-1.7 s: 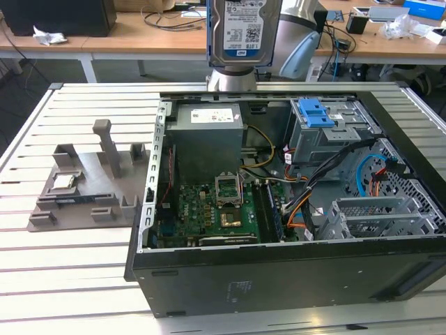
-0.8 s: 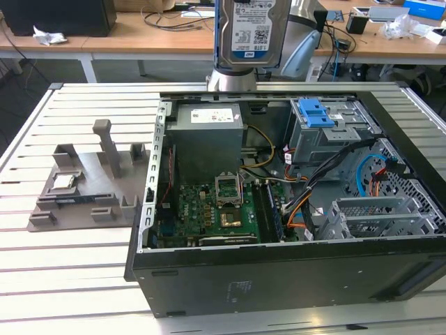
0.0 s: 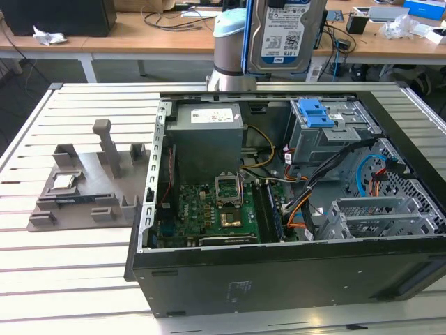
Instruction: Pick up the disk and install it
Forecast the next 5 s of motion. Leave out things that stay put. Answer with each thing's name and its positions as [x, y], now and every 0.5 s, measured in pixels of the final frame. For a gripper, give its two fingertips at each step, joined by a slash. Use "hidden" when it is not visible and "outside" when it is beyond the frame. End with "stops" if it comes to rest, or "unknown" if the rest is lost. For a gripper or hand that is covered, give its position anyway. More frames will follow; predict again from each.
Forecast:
hard disk in blue caddy: [285, 20] [290, 21] [294, 22] [298, 22] [303, 23] [308, 24] [312, 24] [316, 25] [321, 26] [326, 27] [330, 29]
black robot gripper: [276, 6]/[274, 1] [281, 7]/[279, 1] [286, 8]/[284, 2] [291, 9]/[289, 3] [297, 10]/[294, 3] [302, 11]/[298, 4] [307, 12]/[303, 5] [311, 13]/[307, 6] [316, 14]/[312, 6] [320, 15]/[317, 8] [325, 17]/[320, 9]

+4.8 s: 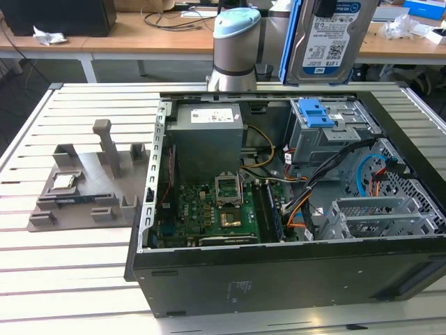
hard disk in blue caddy: [329, 28] [332, 31] [335, 34] [338, 37] [341, 41] [344, 44] [347, 48] [350, 52] [356, 57] [361, 62] [366, 67]
black robot gripper: [323, 16]/[319, 8] [326, 19]/[322, 11] [329, 22]/[325, 14] [333, 25]/[328, 16] [336, 28]/[331, 20] [339, 32]/[334, 23] [342, 35]/[337, 27] [346, 40]/[341, 31] [352, 46]/[346, 37] [357, 52]/[352, 42] [362, 57]/[357, 47]

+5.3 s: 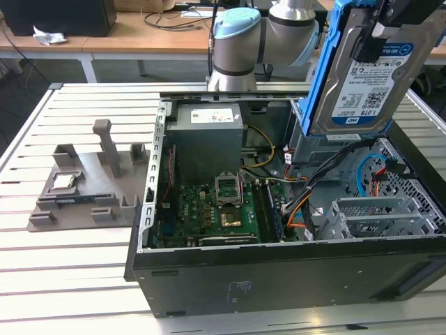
hard disk in blue caddy: [368, 69] [372, 73] [376, 76] [379, 80] [382, 84] [388, 90] [393, 96] [393, 94] [394, 94] [397, 97] [401, 101]
black robot gripper: [364, 60]/[359, 50] [369, 64]/[363, 54] [373, 69]/[366, 58] [376, 72]/[370, 61] [380, 77]/[373, 66] [386, 85]/[379, 73] [392, 93]/[386, 81] [392, 91]/[385, 80] [394, 92]/[387, 80] [397, 94]/[390, 83] [401, 98]/[394, 86]

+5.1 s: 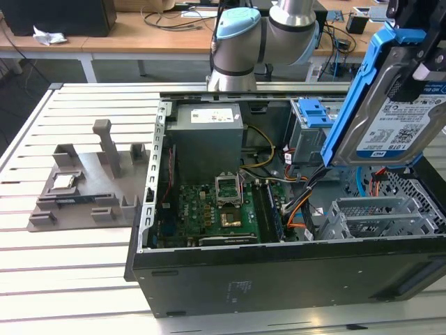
hard disk in blue caddy: [401, 101] [403, 104] [405, 107] [406, 110] [408, 113] [409, 117] [411, 123] [413, 128] [415, 133] [417, 139] [421, 144]
black robot gripper: [401, 99]/[394, 87] [403, 102]/[396, 90] [404, 105]/[397, 93] [405, 108]/[398, 96] [406, 111]/[400, 99] [408, 116]/[401, 104] [410, 122]/[403, 110] [411, 127]/[404, 116] [413, 133]/[406, 121] [416, 139]/[409, 127] [420, 144]/[412, 132]

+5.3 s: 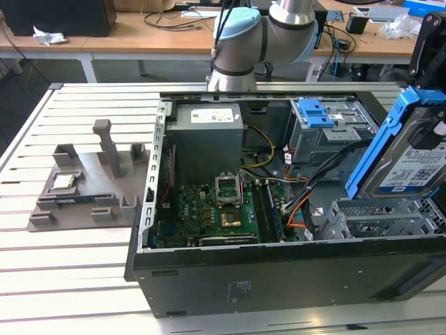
hard disk in blue caddy: [423, 147] [423, 147] [424, 147] [423, 148] [420, 152] [415, 159] [410, 165] [406, 171] [401, 177] [395, 184] [390, 190]
black robot gripper: [422, 147]/[415, 135] [423, 147]/[415, 135] [423, 147]/[415, 135] [422, 149]/[414, 137] [419, 153]/[411, 141] [414, 159]/[407, 147] [409, 165]/[402, 153] [403, 170]/[397, 158] [400, 174]/[394, 162] [396, 179]/[390, 167] [393, 183]/[386, 171]

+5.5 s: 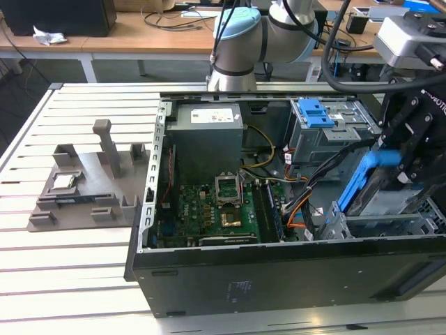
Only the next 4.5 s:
hard disk in blue caddy: [385, 197] [379, 205] [373, 213] [367, 222] [364, 227] stops
black robot gripper: [389, 188]/[383, 176] [388, 186]/[382, 177] [387, 184]/[381, 177] [385, 182]/[380, 178] [387, 180]/[382, 178] [392, 179]/[387, 177] [398, 178]/[392, 176] [401, 179]/[396, 176] [404, 179]/[398, 177] [406, 180]/[400, 178]

